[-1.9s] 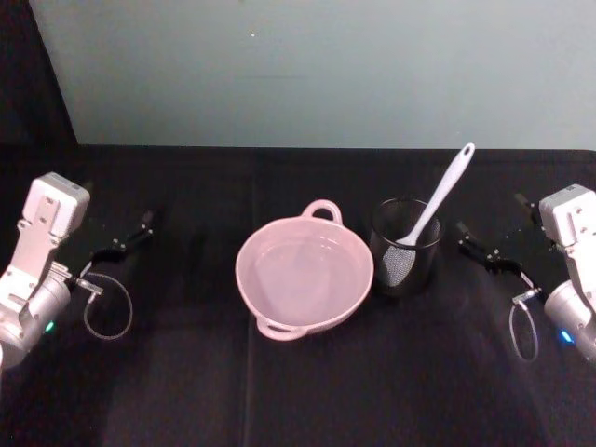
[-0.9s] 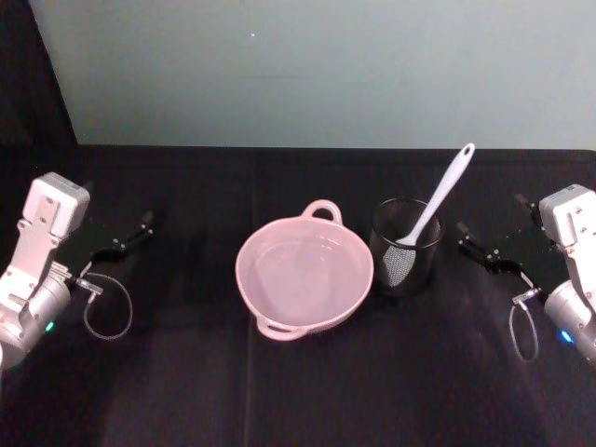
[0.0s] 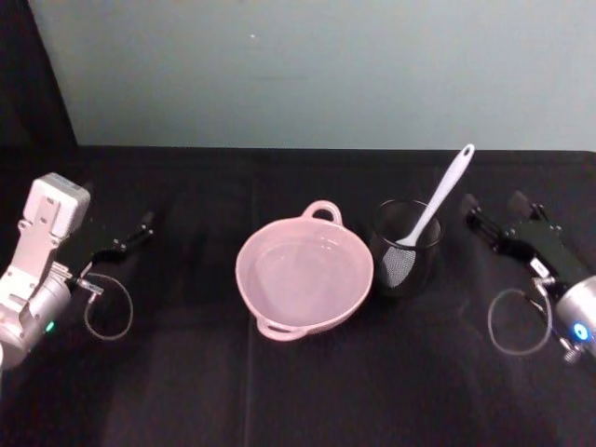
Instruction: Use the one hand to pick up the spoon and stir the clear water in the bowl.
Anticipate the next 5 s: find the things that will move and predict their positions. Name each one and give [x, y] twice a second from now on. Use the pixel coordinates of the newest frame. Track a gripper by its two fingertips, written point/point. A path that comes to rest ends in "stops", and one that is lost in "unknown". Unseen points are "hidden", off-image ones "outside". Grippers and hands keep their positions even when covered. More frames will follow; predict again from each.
white silicone spatula: [426, 220] [426, 220] [426, 220] [424, 218] [424, 204] [426, 173] [426, 163] [426, 152] [399, 139] [324, 196] [287, 225]
robot's right gripper: [462, 199]/[509, 196] [443, 162]/[478, 173] [440, 157]/[464, 167] [450, 159]/[459, 163] [450, 147]/[455, 148] [437, 112]/[443, 111] [434, 80]/[441, 78] [434, 83]/[441, 81] [401, 73]/[408, 71] [297, 136]/[302, 132] [279, 183]/[284, 179]

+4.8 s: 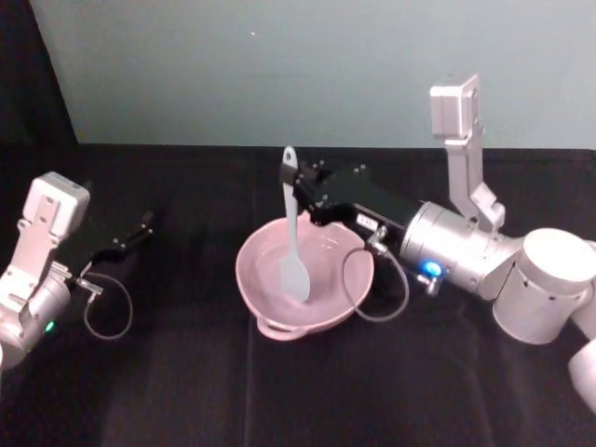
white silicone spatula: [292, 228] [278, 222] [298, 212] [326, 212] [312, 226] [277, 221] [304, 212] [329, 213] [299, 222] [275, 218] [303, 217]
robot's right gripper: [283, 175]/[288, 171] [267, 175]/[272, 171] [284, 153]/[289, 150] [336, 157]/[342, 154] [306, 181]/[312, 177] [267, 167]/[272, 163] [306, 144]/[311, 140] [328, 162]/[334, 158] [283, 178]/[289, 174] [264, 156]/[270, 153] [307, 145]/[313, 142]

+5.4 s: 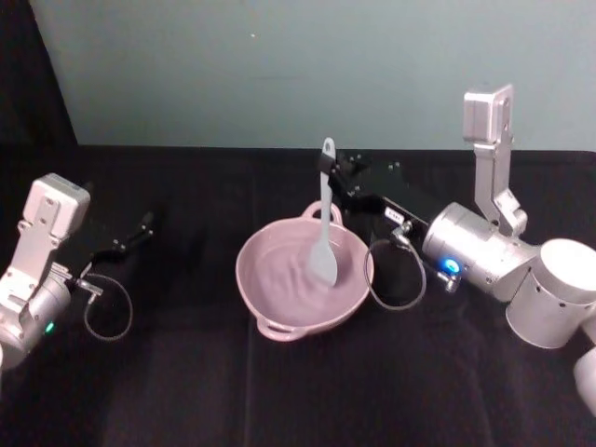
white silicone spatula: [326, 216] [317, 209] [309, 201] [299, 200] [287, 209] [275, 217] [292, 217] [316, 215] [314, 220] [281, 220] [274, 209]
robot's right gripper: [321, 161]/[327, 158] [288, 176]/[294, 172] [264, 156]/[269, 152] [321, 140]/[327, 137] [322, 166]/[328, 162] [271, 170]/[277, 166] [275, 142]/[281, 138] [327, 143]/[333, 140] [312, 172]/[318, 169] [256, 169]/[261, 165] [272, 137]/[278, 134]

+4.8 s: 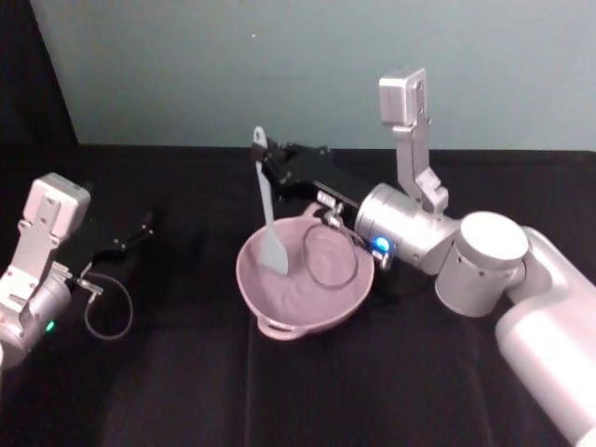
white silicone spatula: [268, 206] [283, 214] [298, 222] [287, 219] [273, 208] [311, 191] [324, 143] [349, 90] [409, 101] [413, 152] [417, 181]
robot's right gripper: [255, 148]/[261, 145] [306, 135]/[312, 132] [313, 163]/[319, 159] [254, 173]/[260, 169] [257, 148]/[263, 145] [302, 145]/[308, 142] [310, 104]/[316, 101] [349, 23]/[356, 18] [411, 35]/[419, 31] [416, 89]/[423, 87] [436, 117]/[442, 116]

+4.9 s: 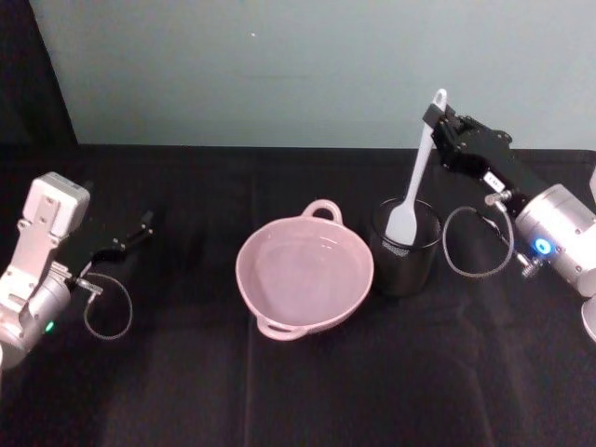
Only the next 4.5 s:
white silicone spatula: [415, 178] [421, 192] [422, 205] [418, 212] [422, 218] stops
robot's right gripper: [430, 114]/[436, 113] [450, 132]/[456, 133] [447, 143]/[452, 144] [442, 152]/[446, 153] [441, 155]/[454, 160] [449, 172]/[479, 181] [482, 216]/[530, 219] [487, 202]/[542, 190] [458, 207]/[510, 191] [460, 205]/[513, 189]

